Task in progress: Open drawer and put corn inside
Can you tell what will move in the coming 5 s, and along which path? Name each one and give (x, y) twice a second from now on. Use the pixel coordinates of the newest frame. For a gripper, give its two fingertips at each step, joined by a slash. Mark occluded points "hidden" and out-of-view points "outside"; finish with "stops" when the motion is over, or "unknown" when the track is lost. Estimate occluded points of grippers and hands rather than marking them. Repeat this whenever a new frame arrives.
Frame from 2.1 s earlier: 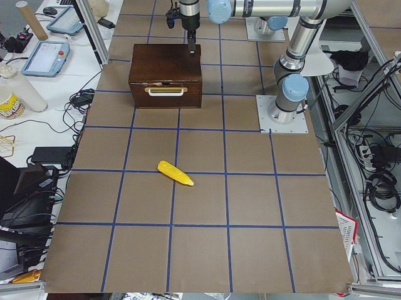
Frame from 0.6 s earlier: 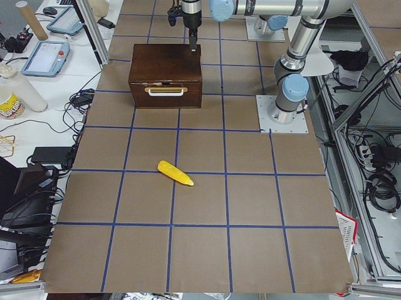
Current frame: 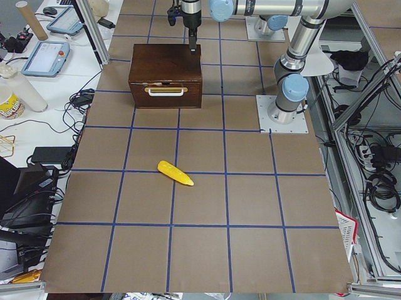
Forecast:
robot's left gripper: (194, 55)/(194, 43) (192, 56)/(193, 43) (182, 60)/(181, 47) (171, 76)/(171, 61) (167, 93)/(168, 77) (165, 100)/(166, 85) (165, 105)/(166, 90) (166, 107)/(167, 92) (166, 108)/(167, 92) stops

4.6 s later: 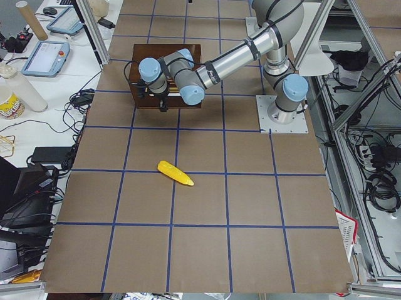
wooden drawer with white handle: (165, 84) (165, 85) (165, 86) (165, 89) (165, 92) (165, 96) (165, 100) stops
robot's left gripper: (166, 109)/(167, 94) (166, 111)/(167, 95) (165, 111)/(167, 96) (165, 115)/(167, 100) (164, 119)/(166, 103) (165, 124)/(166, 108) (164, 128)/(166, 111) (164, 131)/(166, 115) (165, 132)/(167, 115) (168, 147)/(172, 129) (171, 167)/(180, 149)

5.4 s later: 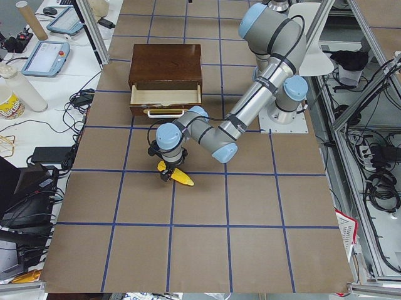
yellow corn cob: (175, 173) (175, 173) (172, 168) (168, 162) (165, 154) (162, 126) (158, 98) (158, 90) (160, 92) (158, 94) (158, 96)
robot's left gripper: (170, 178)/(181, 163) (169, 181)/(180, 167) (169, 180)/(179, 168) (168, 175)/(174, 169) (161, 158)/(166, 151) (157, 124)/(159, 119) (155, 97)/(156, 93) (160, 92)/(160, 88) (160, 95)/(160, 91) (157, 99)/(157, 95) (158, 102)/(158, 87)

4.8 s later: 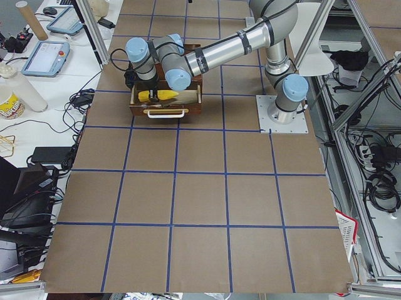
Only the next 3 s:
robot's left gripper: (157, 101)/(158, 91) (158, 96)/(158, 80) (162, 77)/(162, 61) (171, 55)/(173, 42) (182, 53)/(184, 40) (190, 55)/(192, 43) (191, 55)/(193, 43)

